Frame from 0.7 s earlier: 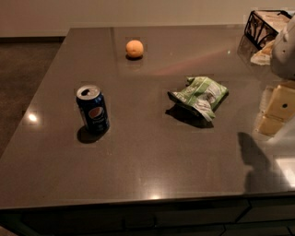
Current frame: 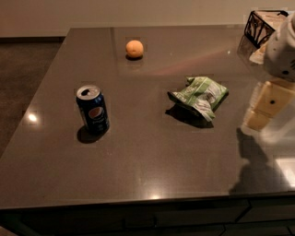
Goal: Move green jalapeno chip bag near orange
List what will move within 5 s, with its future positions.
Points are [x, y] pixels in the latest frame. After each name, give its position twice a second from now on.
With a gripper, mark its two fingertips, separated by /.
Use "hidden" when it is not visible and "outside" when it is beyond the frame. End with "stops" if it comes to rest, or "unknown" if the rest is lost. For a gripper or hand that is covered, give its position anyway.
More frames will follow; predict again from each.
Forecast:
green jalapeno chip bag: [199, 97] [199, 97] [199, 97] [199, 97] [199, 97] [198, 96] [198, 95] [194, 81] [189, 67] [183, 58] [172, 58]
robot gripper: [248, 132]/[247, 119] [216, 119]/[218, 107] [191, 108]/[199, 94] [180, 108]/[191, 89] [177, 105]/[188, 89] [180, 103]/[187, 91] [182, 100]/[186, 94] [179, 86]/[183, 80] [177, 72]/[181, 67] [172, 63]/[176, 58] [163, 64]/[166, 59]

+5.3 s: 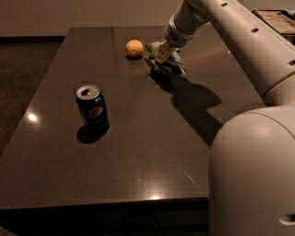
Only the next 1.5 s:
green jalapeno chip bag: [165, 59] [159, 62] [159, 64] [159, 65]
robot gripper: [157, 64]/[160, 59] [152, 67]/[155, 62] [148, 71]/[154, 60] [145, 75]/[153, 59]

